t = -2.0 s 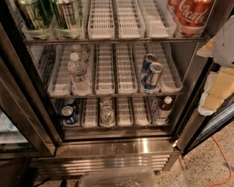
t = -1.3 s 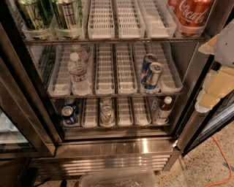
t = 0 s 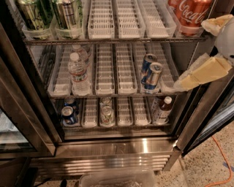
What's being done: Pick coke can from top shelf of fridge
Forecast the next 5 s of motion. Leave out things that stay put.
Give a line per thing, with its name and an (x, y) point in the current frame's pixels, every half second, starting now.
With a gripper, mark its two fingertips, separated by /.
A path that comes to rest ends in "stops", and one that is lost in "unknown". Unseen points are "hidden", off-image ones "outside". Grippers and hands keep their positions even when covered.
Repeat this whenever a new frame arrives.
robot gripper: (175, 87)/(202, 23) (166, 85)/(200, 24) (154, 79)/(198, 23) (155, 67)/(206, 16) (156, 55)/(215, 10) (156, 45)/(220, 6) (154, 39)/(219, 8) (154, 30)/(218, 7) (156, 28)/(220, 10) (157, 33)/(221, 15) (156, 33)/(220, 13)

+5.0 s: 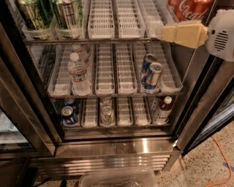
robot gripper: (156, 33)/(220, 13) (158, 30)/(216, 7) (160, 27)/(213, 2) (165, 25)/(219, 2) (167, 24)/(221, 2) (167, 23)/(221, 2) (168, 23)/(220, 2) (168, 19)/(216, 3) (171, 16)/(219, 2) (175, 14)/(222, 2) (176, 15)/(222, 4)

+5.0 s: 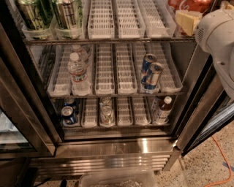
red Coca-Cola can: (192, 13) (192, 13) (192, 13) (192, 13) (192, 13) (193, 12) (193, 11) (192, 6) (189, 5) (186, 6) (183, 7)
red Coca-Cola can: (181, 2) (181, 2) (181, 2) (181, 2) (181, 2) (181, 2) (181, 2) (181, 2) (185, 5) (191, 9) (196, 14)
robot gripper: (176, 15)/(222, 4) (173, 15)/(218, 6) (175, 14)/(214, 7) (178, 12)/(211, 7) (178, 11)/(211, 7) (178, 10)/(211, 5) (179, 8)/(211, 4) (180, 3)/(211, 1) (178, 1)/(209, 0) (174, 1)/(205, 0) (170, 1)/(201, 0)

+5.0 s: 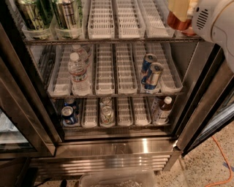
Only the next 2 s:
red Coca-Cola can: (183, 7) (173, 28) (162, 48) (148, 64) (134, 80)
robot gripper: (170, 1)/(201, 0) (157, 27)/(190, 19) (145, 53)/(180, 39) (131, 70)/(165, 52) (118, 88)/(151, 66)

